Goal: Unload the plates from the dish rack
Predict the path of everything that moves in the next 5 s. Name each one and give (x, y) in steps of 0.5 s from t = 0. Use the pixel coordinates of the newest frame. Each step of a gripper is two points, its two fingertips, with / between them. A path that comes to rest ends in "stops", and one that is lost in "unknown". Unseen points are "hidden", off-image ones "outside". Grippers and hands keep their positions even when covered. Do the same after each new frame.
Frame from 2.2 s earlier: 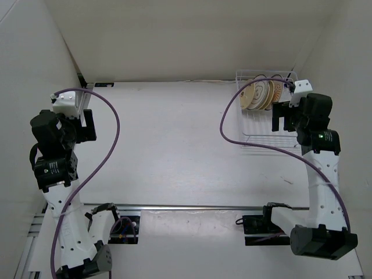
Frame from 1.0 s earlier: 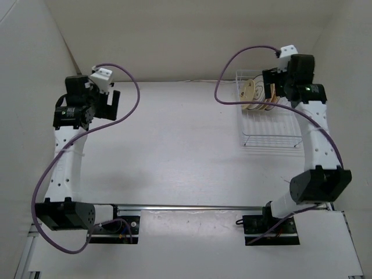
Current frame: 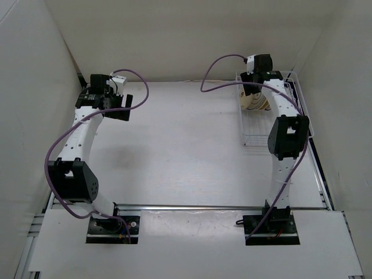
cream plate with small floral marks: (248, 94) (248, 94) (248, 92) hidden hidden (205, 102) (180, 120) (169, 122) (162, 125) (159, 124) (140, 116)
robot's left gripper: (110, 113)/(128, 117) (109, 114)/(127, 118) (108, 115)/(127, 118) (107, 114)/(126, 118) (99, 108)/(120, 111) (123, 108)/(139, 113) (143, 125)/(151, 124) (148, 127)/(154, 122) (151, 121)/(152, 120) (150, 120)/(150, 120) (128, 126)/(129, 126)
robot's right gripper: (248, 93)/(257, 90) (249, 90)/(256, 88) (255, 89)/(255, 89) (259, 80)/(260, 80) (265, 66)/(265, 66) (210, 105)/(211, 105) (188, 118)/(188, 118) (176, 118)/(177, 119) (167, 123)/(168, 123) (170, 120)/(177, 121) (215, 100)/(227, 101)

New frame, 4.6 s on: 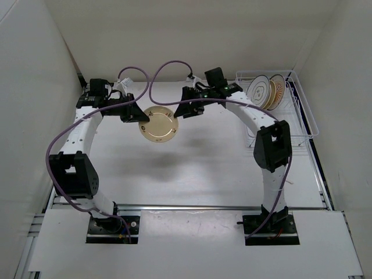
cream plate with small floral marks: (159, 124) (136, 114) (123, 105) (123, 107) (122, 111) stops
white plate with dark rim: (258, 93) (258, 93) (258, 93) (258, 93) (258, 93) (258, 93) (258, 93) (258, 93) (258, 93) (259, 91) (262, 85)
robot's left gripper: (148, 119)/(149, 119) (124, 123)/(124, 122) (112, 103)/(113, 103) (115, 111)/(115, 110) (110, 114)/(114, 108) (101, 121)/(107, 115) (114, 103)/(126, 99) (124, 111)/(136, 110) (125, 112)/(136, 111) stops
robot's right gripper: (175, 115)/(183, 116) (220, 108)/(232, 107) (245, 124)/(259, 125) (254, 128)/(268, 131) (255, 129)/(270, 131) (274, 109)/(292, 112) (285, 84)/(289, 84) (270, 83)/(273, 84) (267, 85)/(271, 85) (267, 86)/(267, 86) (269, 85)/(269, 85)

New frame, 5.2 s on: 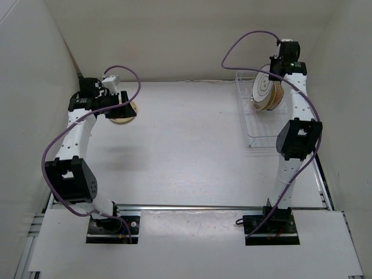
white plate with dark rim: (263, 83) (249, 71) (197, 118) (178, 126) (172, 122) (166, 124) (166, 123) (172, 111) (175, 109) stops
robot's left gripper: (124, 114)/(136, 114) (128, 113)/(141, 113) (145, 118)/(150, 115) (146, 119)/(150, 115) (150, 124)/(154, 119) (154, 123)/(154, 123) (153, 124)/(153, 123) (162, 111)/(162, 110) (165, 111)/(165, 111) (165, 114)/(168, 112) (162, 110)/(174, 106)
robot's right gripper: (273, 77)/(273, 77) (261, 65)/(261, 65) (207, 109)/(207, 109) (187, 116)/(187, 116) (181, 111)/(181, 111) (175, 114)/(175, 114) (199, 98)/(206, 98) (234, 103)/(244, 102) (248, 116)/(257, 117) (248, 119)/(256, 119) (257, 115)/(267, 116)

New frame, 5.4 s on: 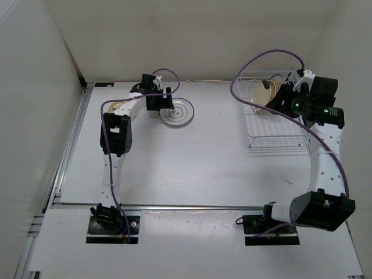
cream plate with dark patch: (261, 95) (261, 95) (261, 95) (261, 95) (261, 95) (261, 95) (261, 95) (258, 93) (255, 90) (250, 89) (208, 115)
robot's left gripper: (159, 110)/(172, 109) (146, 114)/(162, 113) (143, 91)/(160, 93) (148, 103)/(164, 108) (147, 105)/(163, 110) (147, 107)/(161, 108) (148, 107)/(162, 108) (149, 108)/(162, 109) (148, 109)/(162, 110) (150, 110)/(162, 112) (161, 120)/(168, 119)
robot's right gripper: (266, 106)/(277, 109) (272, 94)/(282, 96) (277, 85)/(285, 86) (268, 84)/(274, 84) (265, 88)/(270, 88) (266, 87)/(272, 87) (266, 91)/(271, 91) (271, 91)/(271, 91) (280, 75)/(281, 75) (263, 83)/(263, 83) (218, 109)/(218, 109)

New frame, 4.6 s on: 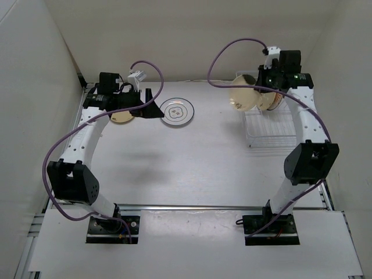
cream plate with dark patch: (244, 92) (205, 116) (186, 122) (178, 119) (171, 119) (149, 111) (121, 103) (125, 110) (123, 110) (121, 110) (118, 111)
robot's left gripper: (153, 113)/(164, 114) (162, 121)/(169, 119) (164, 123)/(170, 119) (166, 123)/(169, 120) (167, 121)/(167, 121) (140, 114)/(141, 113) (114, 107)/(114, 106) (118, 115)/(119, 114) (116, 113)/(117, 113) (114, 115)/(116, 111) (111, 115)/(115, 107)
robot's right gripper: (255, 88)/(255, 88) (214, 110)/(214, 110) (194, 114)/(195, 114) (185, 112)/(185, 112) (182, 113)/(186, 112) (217, 96)/(228, 93) (230, 120)/(241, 118) (230, 123)/(240, 120) (229, 124)/(239, 121) (229, 124)/(239, 121) (229, 128)/(239, 125)

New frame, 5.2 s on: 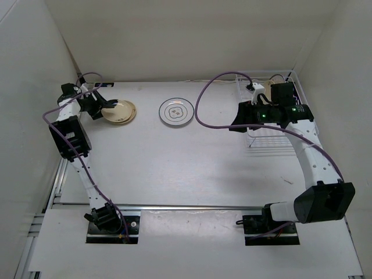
cream plate with small floral marks: (266, 95) (266, 95) (266, 95) (266, 95) (266, 95) (266, 95) (266, 95) (267, 95) (270, 90) (274, 79) (262, 79)
robot's left gripper: (107, 114)/(114, 107) (106, 115)/(117, 109) (103, 114)/(116, 109) (95, 99)/(110, 94) (108, 111)/(124, 110) (114, 116)/(129, 115) (114, 117)/(129, 115) (115, 119)/(129, 117) (115, 120)/(129, 118) (114, 118)/(129, 117) (131, 116)/(138, 113)
robot's right gripper: (229, 128)/(239, 125) (231, 129)/(241, 126) (233, 129)/(243, 126) (250, 109)/(268, 107) (261, 89)/(280, 87) (262, 90)/(280, 87) (266, 89)/(279, 87) (274, 88)/(274, 88) (279, 87)/(279, 87) (294, 70)/(294, 70) (250, 85)/(250, 85)

